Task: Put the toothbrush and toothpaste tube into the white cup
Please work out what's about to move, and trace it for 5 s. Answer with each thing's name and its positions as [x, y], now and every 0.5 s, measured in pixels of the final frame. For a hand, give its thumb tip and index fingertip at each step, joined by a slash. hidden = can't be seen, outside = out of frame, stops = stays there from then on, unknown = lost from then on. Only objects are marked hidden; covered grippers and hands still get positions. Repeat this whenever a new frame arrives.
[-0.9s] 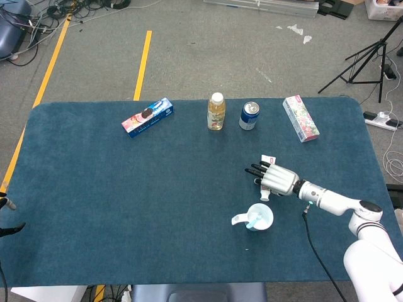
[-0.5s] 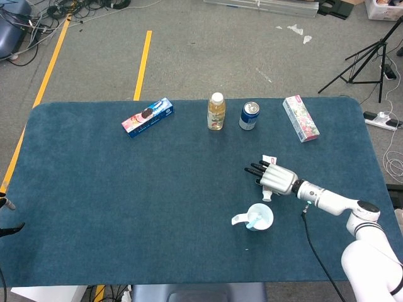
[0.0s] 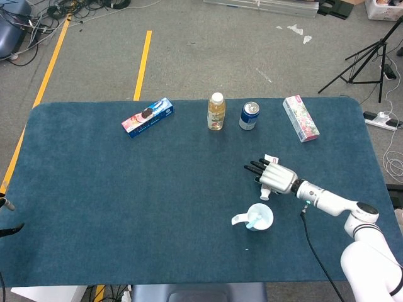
white toothpaste tube: [268, 177] [266, 173] [265, 175] [259, 181] [269, 180] [277, 190] [278, 204] [277, 212] [273, 213] [268, 213] [264, 214]
left robot hand: [24, 223]/[14, 209] [26, 224]/[16, 210] [28, 225]/[19, 210] [31, 227]/[22, 212] [33, 228]/[24, 213] stops
right robot hand: [272, 188]/[259, 182] [270, 182]/[259, 176] [273, 184]/[263, 174] [271, 183]/[265, 174] [278, 186]/[272, 176] [285, 198]/[279, 186] [286, 210]/[279, 199] [284, 218]/[277, 207] [280, 217]/[274, 207] [276, 216]/[269, 205] [271, 216]/[264, 205]

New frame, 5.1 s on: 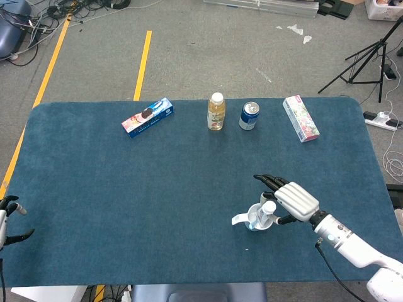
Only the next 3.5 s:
light blue toothbrush: [255, 223] [256, 219] [265, 227] stops
right robot hand: [270, 216]/[263, 205] [269, 218]/[262, 208] [269, 220]/[258, 207] [269, 221]/[251, 202] [269, 220]/[250, 199] [279, 217]/[261, 193] [307, 211]/[295, 183] [329, 206]/[325, 177]

